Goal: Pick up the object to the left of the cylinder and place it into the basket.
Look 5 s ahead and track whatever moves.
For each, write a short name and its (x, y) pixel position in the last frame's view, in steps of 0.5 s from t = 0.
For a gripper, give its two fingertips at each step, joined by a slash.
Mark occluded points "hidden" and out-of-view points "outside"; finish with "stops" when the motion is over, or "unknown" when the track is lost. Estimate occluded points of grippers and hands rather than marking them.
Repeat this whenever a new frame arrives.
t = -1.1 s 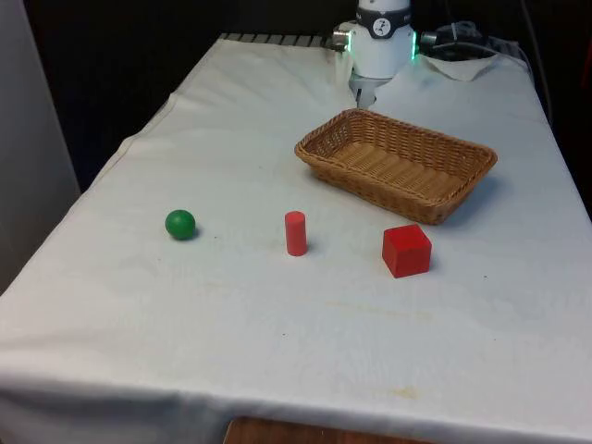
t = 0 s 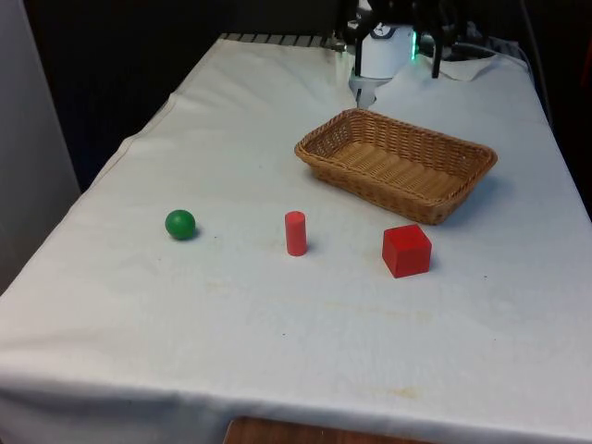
red cube: (407, 251) (407, 251) (407, 251) (407, 251) (407, 251) (407, 251) (407, 251) (403, 251) (401, 242) (404, 226) (408, 198)
black gripper: (358, 75)/(435, 77) (372, 103)/(449, 106) (378, 129)/(453, 132) (379, 154)/(452, 156) (379, 186)/(449, 186) (377, 217)/(444, 215) (375, 241)/(440, 238) (376, 258)/(426, 252) (379, 253)/(421, 247) (381, 238)/(423, 232) (385, 211)/(428, 206)

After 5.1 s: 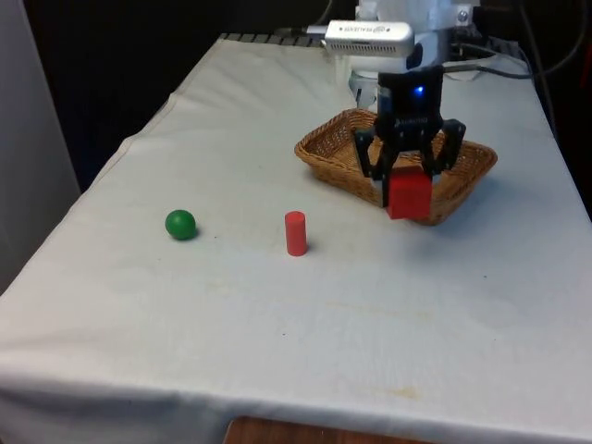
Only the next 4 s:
red cube: (409, 192) (410, 170) (410, 154) (408, 144) (404, 148) (401, 152) (396, 160) stops
black gripper: (386, 205)/(429, 201) (387, 183)/(430, 179) (387, 167)/(429, 163) (387, 157)/(426, 154) (384, 159)/(421, 156) (380, 162)/(416, 158) (374, 167)/(417, 162) (370, 161)/(424, 154) (371, 158)/(426, 151)

